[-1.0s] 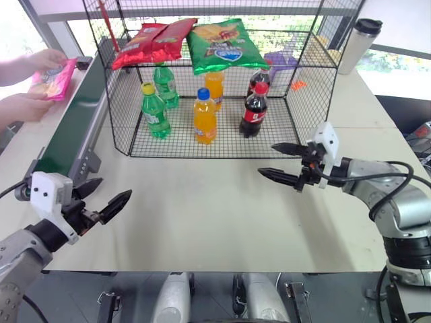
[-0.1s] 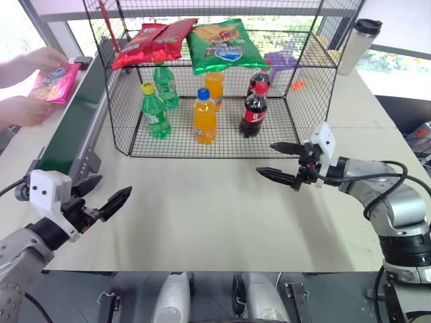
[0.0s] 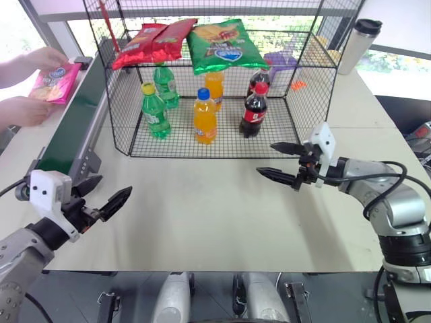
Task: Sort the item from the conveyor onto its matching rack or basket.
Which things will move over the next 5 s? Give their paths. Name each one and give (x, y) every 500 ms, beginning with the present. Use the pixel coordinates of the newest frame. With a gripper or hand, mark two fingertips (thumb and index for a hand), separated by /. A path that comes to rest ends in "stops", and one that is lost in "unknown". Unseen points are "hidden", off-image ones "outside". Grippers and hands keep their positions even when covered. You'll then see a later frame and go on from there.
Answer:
pink chip bag: (54, 83) (77, 68) (100, 63) (88, 83) (76, 104) (64, 130) (47, 164) (40, 183) (37, 183) (5, 157) (57, 123)
green chip bag: (224, 46) (224, 46) (224, 46) (221, 47) (219, 47) (218, 47) (214, 48) (211, 48) stops
left gripper: (102, 176)/(132, 186) (103, 174)/(133, 185) (104, 172)/(133, 183) outside outside (2, 213)/(22, 228) (10, 194)/(36, 218) (14, 178)/(29, 208) (30, 194)/(28, 200) outside outside
right gripper: (270, 145)/(256, 169) (268, 147)/(254, 170) (266, 148)/(252, 171) (239, 134)/(227, 161) (212, 120)/(202, 150) (197, 124)/(189, 156) (200, 127)/(191, 157) (203, 128)/(195, 157) (206, 129)/(197, 158) (226, 110)/(213, 133) (239, 121)/(226, 143)
hand on the left: (61, 65)/(69, 63) (80, 50)/(89, 48) (102, 43)/(110, 41) outside outside outside outside outside outside outside outside
hand on the right: (47, 102)/(55, 106) (67, 81)/(74, 86) (89, 69)/(96, 77) outside outside outside outside outside outside outside outside

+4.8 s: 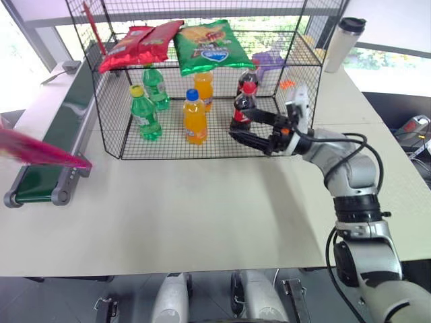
pink chip bag: (28, 147) (101, 87) (162, 77) (159, 81) (211, 58) (264, 35) (288, 20) (270, 31) (256, 38) (248, 39) (250, 40)
left gripper: outside (90, 77)/(89, 71) (154, 65)/(152, 60) (154, 79)/(152, 73) (156, 97)/(160, 97) (157, 115)/(168, 121) (159, 131)/(175, 139) (162, 139)/(179, 146) (165, 144)/(182, 150) (165, 148)/(182, 153) (164, 149)/(181, 154)
right gripper: (240, 111)/(228, 133) (237, 136)/(224, 159) (211, 112)/(185, 137) (187, 111)/(181, 114) (229, 79)/(223, 82) (270, 46)/(265, 50) (287, 24)/(284, 29) (271, 32)/(268, 37) (265, 37)/(255, 53) (256, 42)/(239, 65) (259, 42)/(239, 65)

